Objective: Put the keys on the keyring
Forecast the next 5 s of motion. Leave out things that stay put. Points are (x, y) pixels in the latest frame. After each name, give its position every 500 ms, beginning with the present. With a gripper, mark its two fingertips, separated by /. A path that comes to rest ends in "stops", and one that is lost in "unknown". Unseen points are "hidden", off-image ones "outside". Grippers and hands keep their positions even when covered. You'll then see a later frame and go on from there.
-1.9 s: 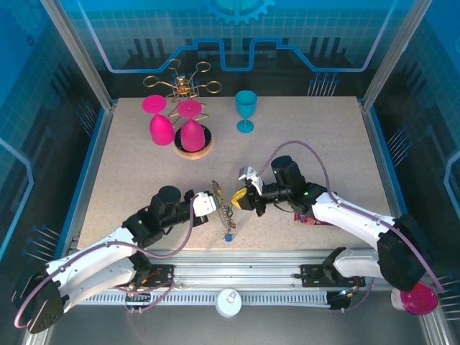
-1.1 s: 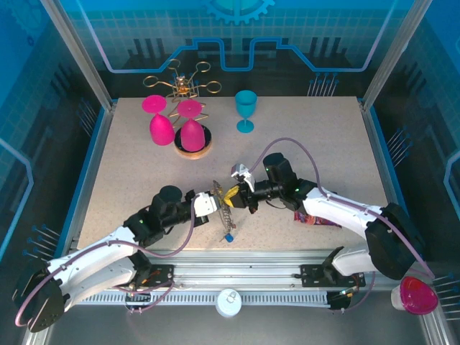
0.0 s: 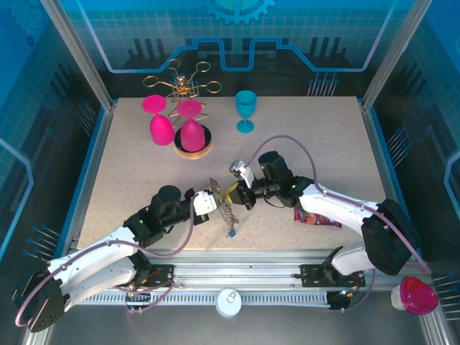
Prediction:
robot's right gripper: (226, 196)/(226, 195) (229, 196)/(229, 196) (227, 197)/(227, 196) (225, 195)/(225, 195) (225, 195)/(225, 195) (225, 195)/(225, 195) (224, 193)/(225, 193) (226, 187)/(227, 187) (230, 187)/(230, 187) (228, 194)/(228, 194) (227, 194)/(227, 194)

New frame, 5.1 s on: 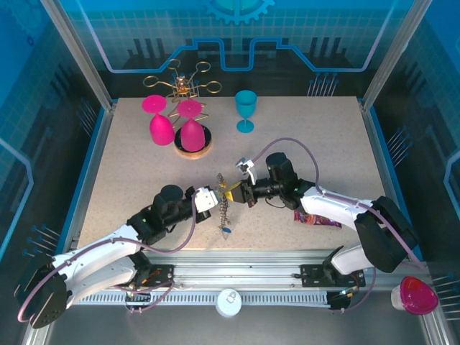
robot's right gripper: (227, 194)/(227, 194) (226, 193)/(226, 192) (223, 187)/(223, 187) (230, 194)/(230, 194) (229, 192)/(229, 192) (229, 191)/(230, 191) (232, 188)/(232, 188) (231, 189)/(231, 189) (230, 188)/(230, 188) (226, 191)/(226, 191) (231, 184)/(232, 184)

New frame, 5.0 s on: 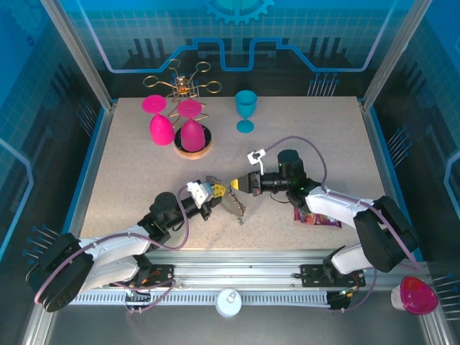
robot's right gripper: (232, 184)/(232, 184) (231, 186)/(231, 186) (233, 189)/(233, 189) (231, 188)/(231, 188) (229, 186)/(229, 186) (228, 187)/(228, 187) (224, 184)/(224, 184) (224, 186)/(225, 186) (225, 185)/(228, 185) (235, 180)/(240, 176) (237, 183)/(239, 173)

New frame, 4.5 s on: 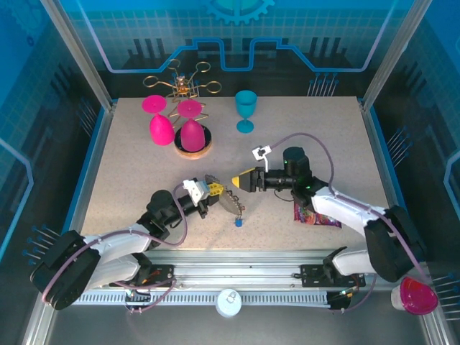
robot's right gripper: (234, 180)/(239, 177) (238, 184)/(241, 174) (232, 189)/(232, 180) (229, 191)/(228, 184) (229, 190)/(228, 189) stops

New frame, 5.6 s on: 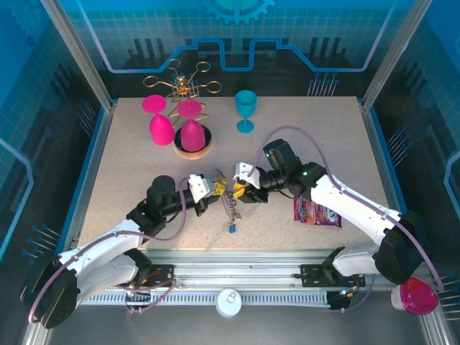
robot's right gripper: (235, 196)/(235, 189) (235, 195)/(236, 184) (232, 192)/(233, 187) (228, 190)/(229, 189) (234, 191)/(236, 183) (234, 186)/(235, 181) (236, 186)/(236, 181) (234, 185)/(234, 185) (231, 187)/(231, 186) (231, 195)/(231, 189) (230, 192)/(230, 191)

